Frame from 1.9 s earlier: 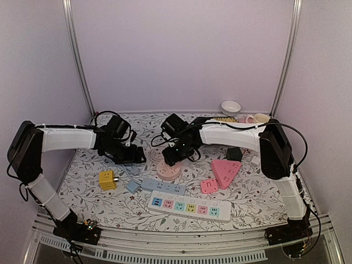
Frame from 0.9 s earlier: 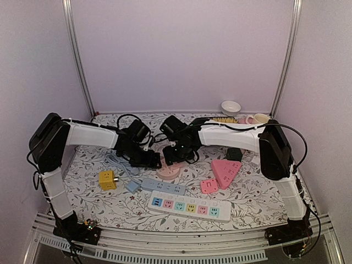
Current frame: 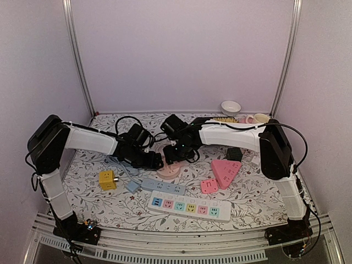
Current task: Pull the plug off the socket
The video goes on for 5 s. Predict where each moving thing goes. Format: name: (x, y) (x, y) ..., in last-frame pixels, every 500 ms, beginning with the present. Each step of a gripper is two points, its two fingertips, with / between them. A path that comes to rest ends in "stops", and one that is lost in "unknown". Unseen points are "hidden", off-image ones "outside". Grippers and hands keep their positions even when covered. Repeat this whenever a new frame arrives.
pink cube plug adapter: (175, 159) (175, 159) (176, 160) (178, 160) (177, 161) (178, 162) (179, 163) (178, 160) (171, 142) (186, 144) (195, 163)
robot's left gripper: (148, 167)/(163, 167) (148, 167)/(163, 167) (148, 167)/(163, 168) (150, 168)/(165, 169) (150, 168)/(165, 169) (151, 168)/(166, 169) (151, 169)/(167, 170) (155, 170)/(170, 172) (156, 169)/(172, 170) (152, 167)/(168, 169) (143, 163)/(159, 166)
robot's right gripper: (168, 159)/(180, 156) (167, 160)/(180, 157) (167, 160)/(180, 156) (170, 161)/(183, 159) (168, 161)/(181, 156) (169, 162)/(181, 158) (170, 163)/(184, 161) (170, 162)/(183, 160) (161, 132)/(174, 134) (183, 140)/(196, 142) (188, 161)/(200, 164)

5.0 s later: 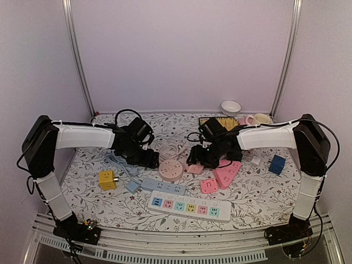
round pink power socket: (171, 170) (160, 169) stops
pink cube plug adapter: (195, 164) (179, 170) (185, 168) (186, 167) (189, 166) (196, 166) stops
robot's left gripper: (142, 163)/(158, 165) (141, 161)/(157, 163) (139, 160)/(155, 162) (138, 160)/(154, 162) (136, 156)/(152, 157) (133, 155)/(149, 156) (122, 138)/(141, 136) (93, 128)/(110, 121) (77, 133)/(94, 127) (72, 135)/(90, 131) (77, 137)/(95, 136)
robot's right gripper: (188, 162)/(200, 165) (172, 167)/(183, 171) (176, 165)/(190, 169) (182, 162)/(198, 168) (189, 161)/(206, 166) (193, 161)/(211, 165) (212, 130)/(232, 134) (252, 121)/(270, 126) (278, 135)/(295, 141) (269, 136)/(287, 137) (266, 136)/(284, 136)

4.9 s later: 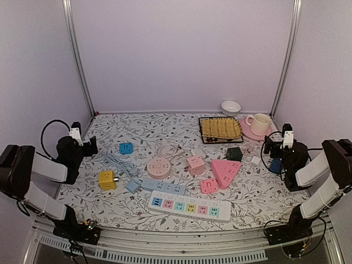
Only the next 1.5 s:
robot's left gripper: (77, 138)/(95, 137) (81, 136)/(98, 136) (82, 133)/(100, 134) (82, 133)/(100, 135)

